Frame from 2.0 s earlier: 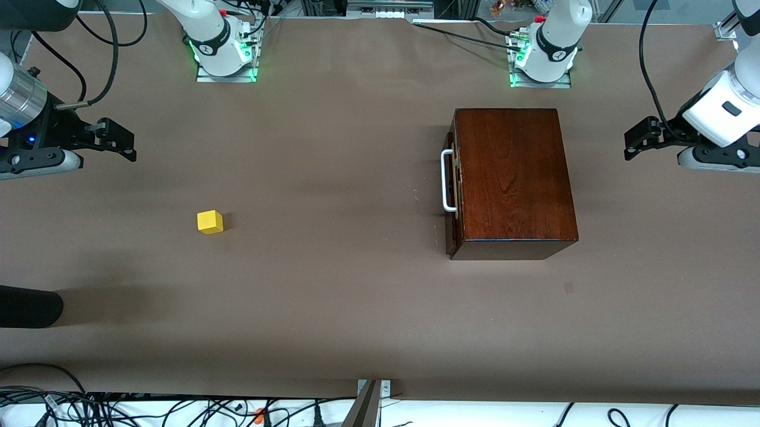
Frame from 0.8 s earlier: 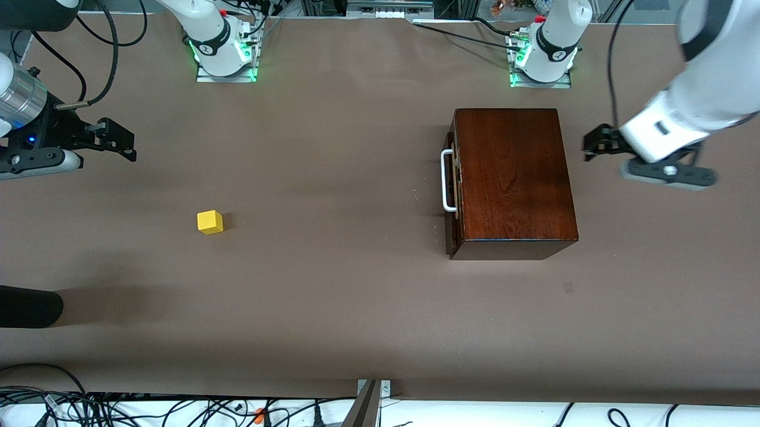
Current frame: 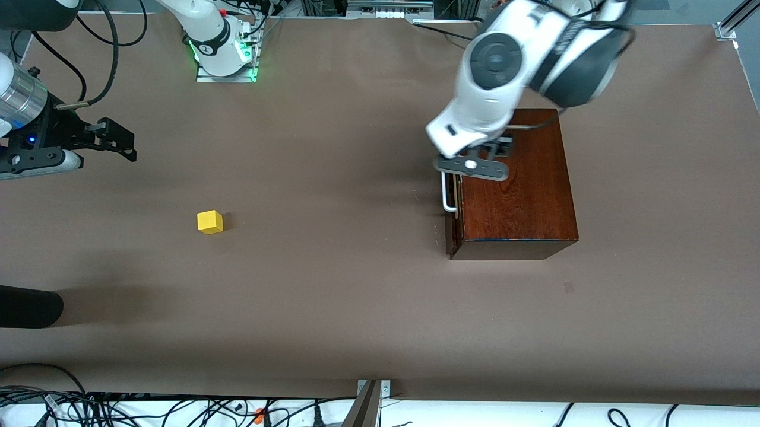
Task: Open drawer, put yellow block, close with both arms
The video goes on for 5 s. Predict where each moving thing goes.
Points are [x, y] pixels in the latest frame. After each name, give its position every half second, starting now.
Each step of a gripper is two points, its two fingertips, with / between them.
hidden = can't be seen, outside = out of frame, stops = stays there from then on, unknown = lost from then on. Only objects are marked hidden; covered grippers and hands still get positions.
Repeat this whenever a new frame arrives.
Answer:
wooden drawer with white handle: [501, 181] [501, 181] [501, 181] [501, 181] [501, 181] [496, 181] [489, 181] [477, 181] [471, 181] [465, 181] [463, 181]
robot's left gripper: [450, 149]/[490, 156] [413, 155]/[449, 157] [414, 165]/[447, 167] [413, 172]/[446, 173] [414, 174]/[445, 174] [410, 176]/[441, 175] [400, 176]/[432, 174] [387, 173]/[419, 172] [380, 171]/[412, 170] [376, 171]/[408, 170] [373, 171]/[405, 170]
robot's right gripper: [85, 164]/[133, 157] [85, 164]/[133, 157] [85, 164]/[133, 157] [85, 164]/[133, 157] [88, 164]/[136, 157] [92, 164]/[140, 156] [107, 163]/[155, 154] stops

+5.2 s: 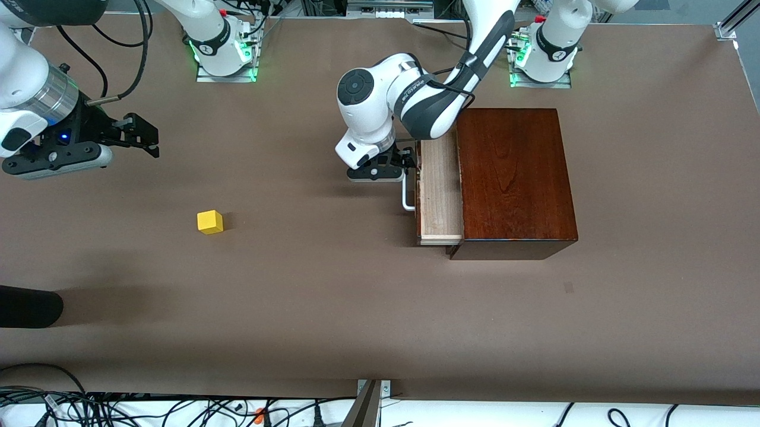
yellow block: [210, 222] [210, 222] [210, 222] [210, 222] [210, 222] [210, 222] [210, 222] [211, 221] [214, 223] [236, 224] [306, 207]
robot's left gripper: [372, 170]/[404, 170] [364, 168]/[397, 168] [379, 163]/[415, 165] [456, 183]/[501, 187] [555, 181]/[605, 185] [611, 172]/[661, 178] [622, 164]/[670, 166] stops
robot's right gripper: [107, 163]/[155, 154] [107, 163]/[155, 154] [107, 163]/[155, 154] [107, 171]/[155, 162] [146, 193]/[188, 183] [170, 229]/[206, 222] [187, 227]/[219, 221] [192, 223]/[222, 217] [202, 222]/[219, 218] [213, 230]/[232, 222] [292, 212]/[308, 197]

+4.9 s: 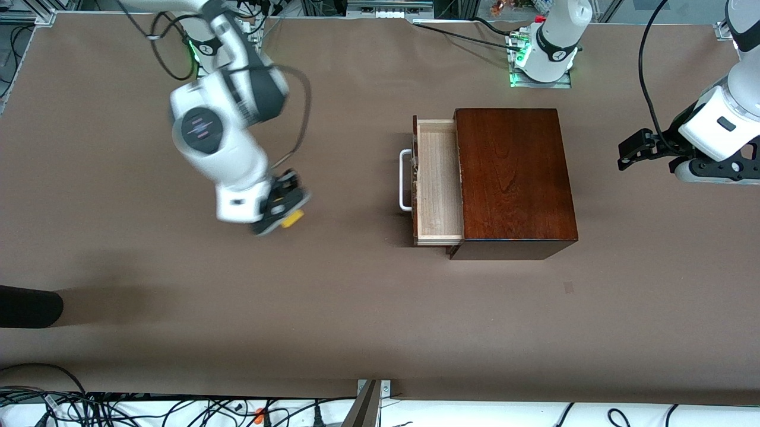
yellow block: [289, 213] [367, 182] [415, 159] [435, 159] [431, 170] stops
robot's left gripper: [621, 165]/[668, 168] [620, 165]/[668, 168] [619, 165]/[667, 168] [620, 165]/[668, 168] [620, 166]/[668, 168] [618, 166]/[666, 169] [615, 163]/[663, 167] [558, 150]/[602, 160] [490, 142]/[526, 163] [494, 143]/[526, 171] [499, 123]/[529, 157]
robot's right gripper: [272, 216]/[289, 202] [362, 186]/[373, 169] [411, 162]/[417, 145] [433, 164]/[436, 147] [429, 175]/[432, 159] [422, 181]/[428, 155] [369, 198]/[390, 165] [170, 199]/[216, 170] [115, 156]/[163, 141] [103, 161]/[149, 153] [87, 162]/[135, 156]

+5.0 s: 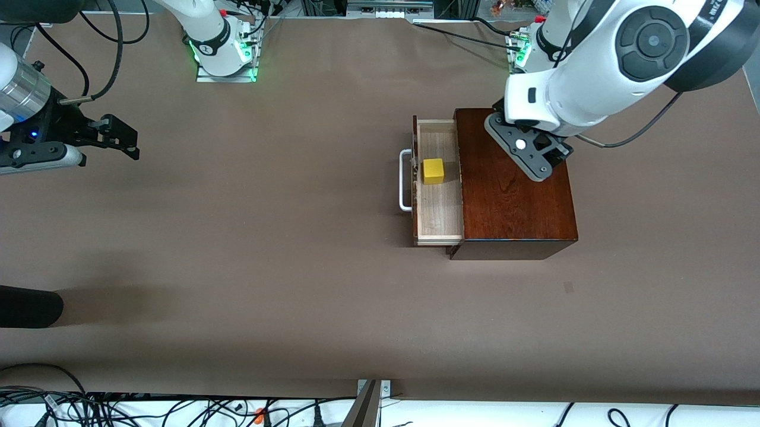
yellow block: [432, 171] [432, 171] [432, 171] [432, 171] [435, 172] [449, 173] hidden hidden hidden hidden hidden
wooden drawer with white handle: [458, 181] [458, 181] [458, 181] [459, 181] [464, 181] [480, 181] [490, 181] [496, 181] stops
robot's left gripper: [500, 124]/[531, 158] [443, 126]/[464, 162] [387, 155]/[394, 190] [381, 165]/[379, 197] [398, 165]/[396, 198] [415, 166]/[415, 199] [438, 165]/[440, 199] [438, 167]/[441, 201] [461, 160]/[476, 199] [499, 154]/[533, 184] [579, 170]/[629, 177]

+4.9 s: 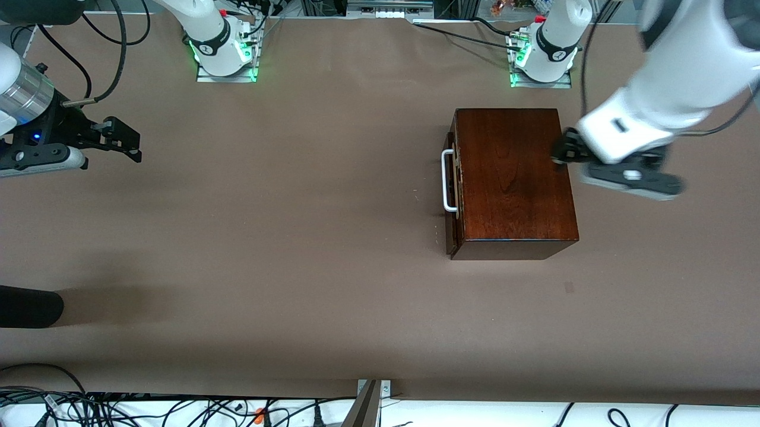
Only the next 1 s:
robot's left gripper: [557, 166]/[607, 178] [614, 162]/[664, 165] [612, 159]/[660, 167]

